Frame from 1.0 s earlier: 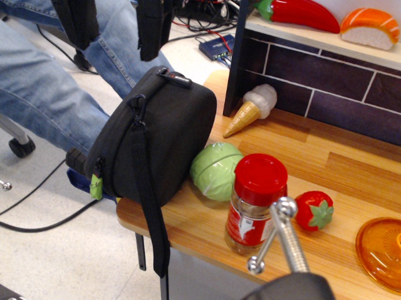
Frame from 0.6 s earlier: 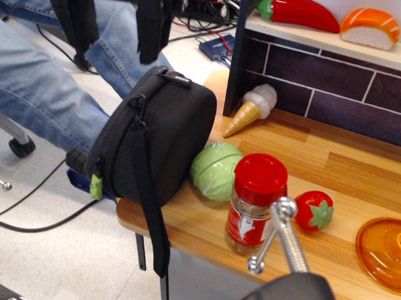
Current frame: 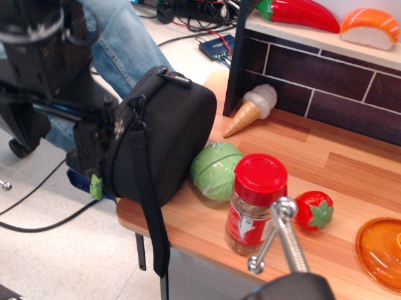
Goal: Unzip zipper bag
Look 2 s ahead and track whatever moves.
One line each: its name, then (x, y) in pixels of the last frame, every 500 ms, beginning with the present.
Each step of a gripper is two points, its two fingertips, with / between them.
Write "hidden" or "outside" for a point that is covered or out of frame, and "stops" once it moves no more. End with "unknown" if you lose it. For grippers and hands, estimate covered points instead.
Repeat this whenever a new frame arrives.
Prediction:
black zipper bag: (152, 136) (152, 136) (152, 136) (155, 134) (159, 131)
green zipper pull: (96, 186) (96, 186) (96, 186) (97, 174) (100, 157)
black robot gripper: (31, 149)/(89, 169) (48, 165)/(98, 187) (65, 182)/(108, 205) (78, 176)/(105, 189) (92, 159)/(106, 163)

